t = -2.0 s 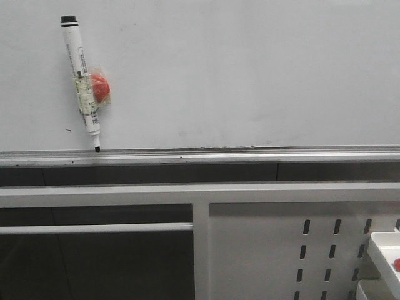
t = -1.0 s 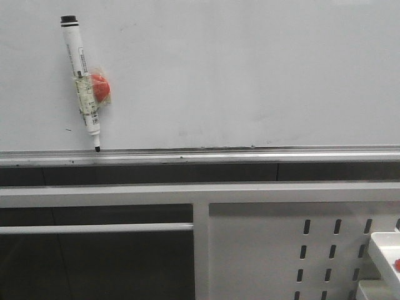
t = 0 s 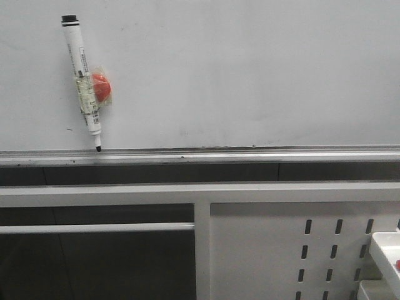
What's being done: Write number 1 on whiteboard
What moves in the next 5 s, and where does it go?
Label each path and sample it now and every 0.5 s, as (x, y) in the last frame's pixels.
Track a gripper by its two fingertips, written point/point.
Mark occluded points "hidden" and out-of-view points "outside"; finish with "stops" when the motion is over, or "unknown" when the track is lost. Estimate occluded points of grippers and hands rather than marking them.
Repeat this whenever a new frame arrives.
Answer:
white marker with red magnet: (86, 83) (88, 82) (85, 82) (83, 82) (86, 82) (120, 43) (148, 17) (136, 2) (134, 3) (144, 5) (186, 1)
left gripper: outside outside (98, 98)/(73, 87) (109, 100)/(81, 93) (120, 115)/(89, 114) (146, 84)/(116, 83) (165, 82)/(132, 72) (156, 67)/(121, 56) (152, 71)/(118, 58) (150, 74)/(116, 61) outside

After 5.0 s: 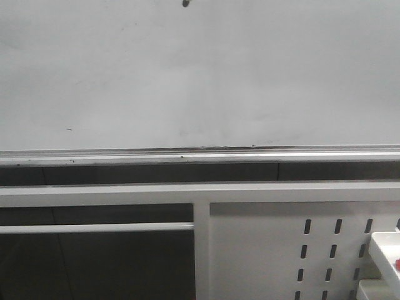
white marker with red magnet: (186, 1) hidden hidden (217, 1) (223, 1) (234, 6) (229, 94) (141, 7) (21, 1) hidden hidden
right gripper: outside outside outside outside (297, 22)/(281, 0) (270, 37)/(256, 0) (234, 130)/(217, 81) outside outside outside outside

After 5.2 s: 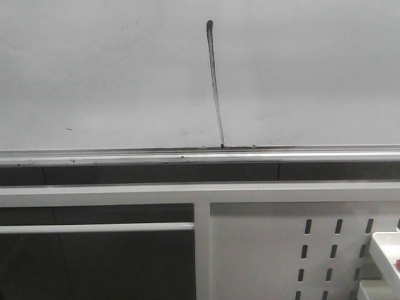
white marker with red magnet: hidden hidden hidden hidden (77, 2) (126, 23) (123, 36) (122, 36) (125, 36) stops
left gripper: outside outside outside outside outside (141, 35)/(114, 39) (137, 51)/(111, 56) (136, 52)/(112, 56) (136, 52)/(110, 56) (129, 48)/(94, 56) (123, 44)/(79, 55)

